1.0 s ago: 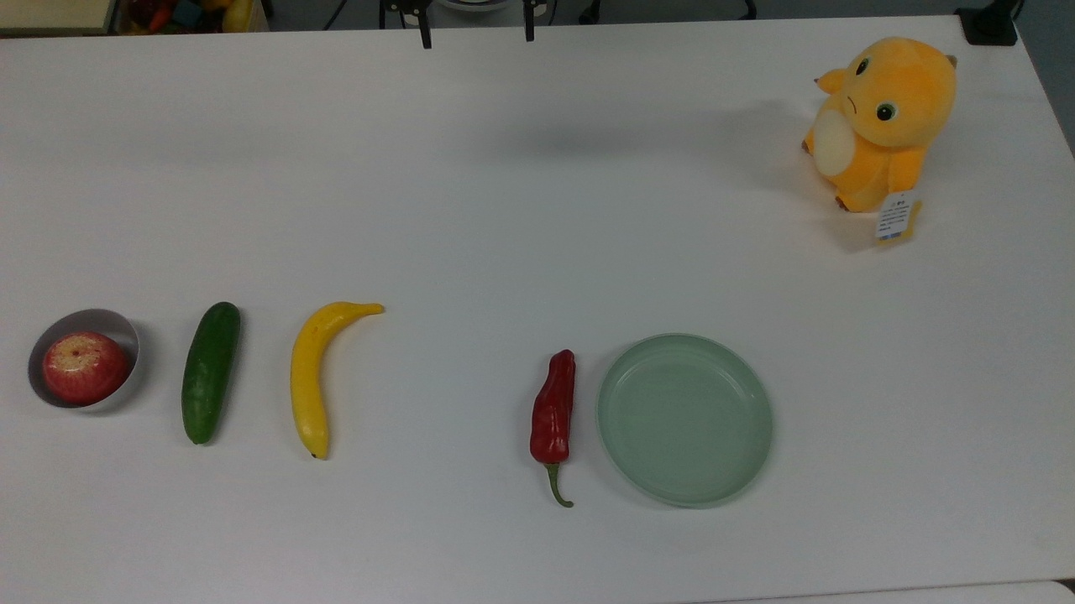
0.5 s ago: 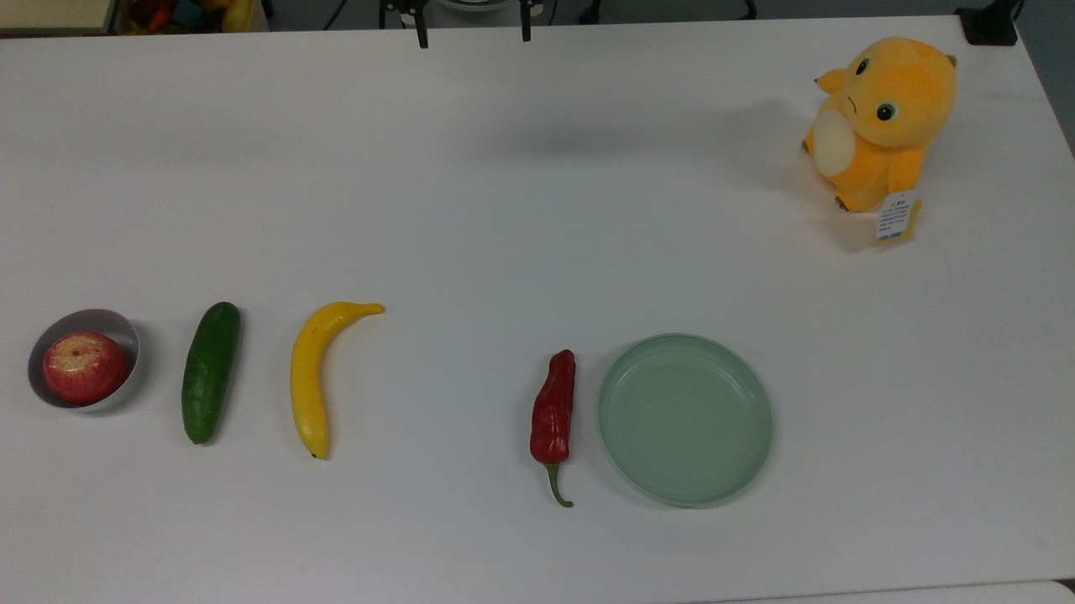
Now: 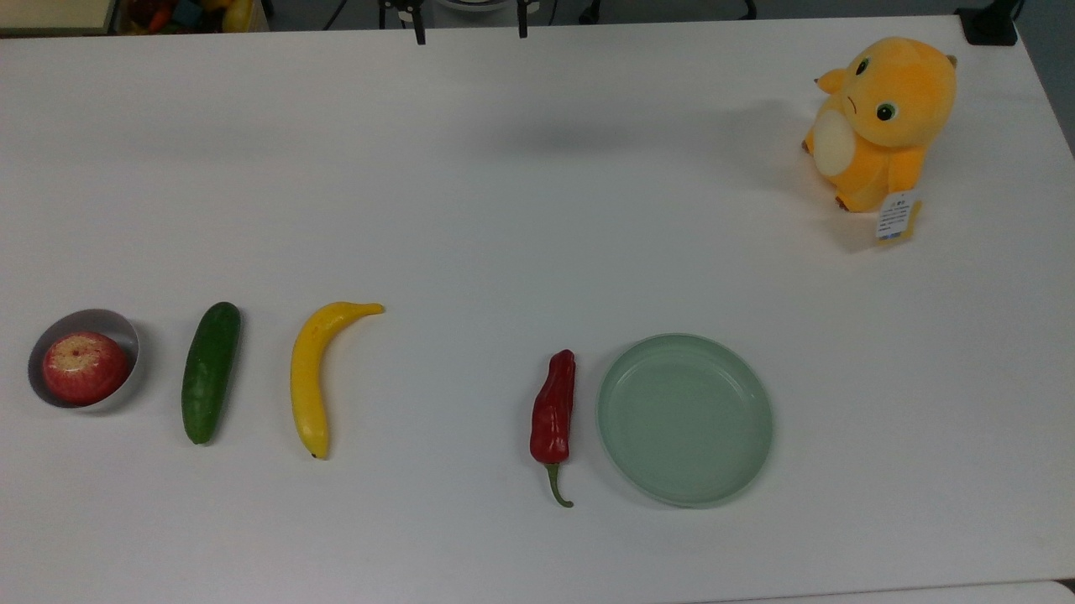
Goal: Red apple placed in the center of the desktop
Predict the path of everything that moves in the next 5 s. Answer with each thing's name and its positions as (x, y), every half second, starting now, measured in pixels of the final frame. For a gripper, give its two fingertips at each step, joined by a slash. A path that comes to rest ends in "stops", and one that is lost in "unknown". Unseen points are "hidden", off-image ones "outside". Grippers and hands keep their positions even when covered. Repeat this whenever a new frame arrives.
red apple: (84, 367) (84, 367) (84, 367) (84, 367) (84, 367) (84, 367) (84, 367) (82, 367) (83, 369) (71, 363) (67, 321)
gripper: (430, 52)/(523, 49) (347, 52)/(441, 53) (219, 116)/(317, 125) (122, 213)/(215, 229) (56, 276)/(145, 300) (30, 330)/(110, 358) (31, 342)/(107, 371) (45, 353)/(109, 378) (49, 358)/(105, 379) (33, 352)/(92, 374) (6, 314)/(72, 337)

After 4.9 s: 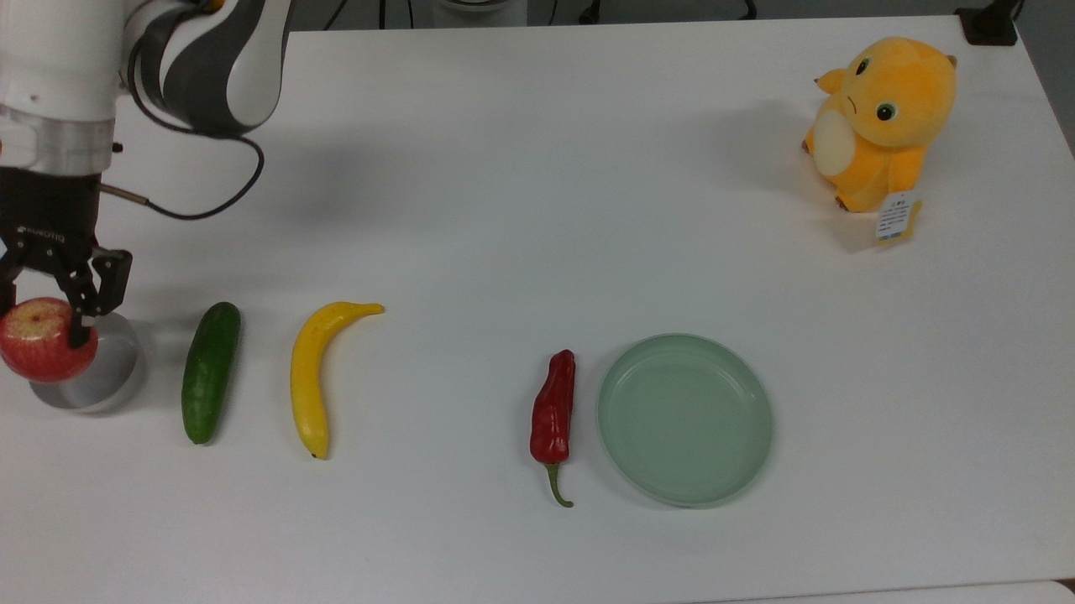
red apple: (47, 339) (163, 236) (269, 143) (349, 97) (382, 113) (402, 150) (413, 155) (405, 143) (413, 139) stops
gripper: (2, 323)/(67, 346) (86, 243)/(154, 255) (235, 150)/(301, 150) (342, 99)/(399, 92) (364, 129)/(417, 123) (377, 170)/(429, 170) (393, 173)/(448, 173) (374, 147)/(447, 149) (363, 90)/(445, 91) (372, 12)/(464, 7) outside

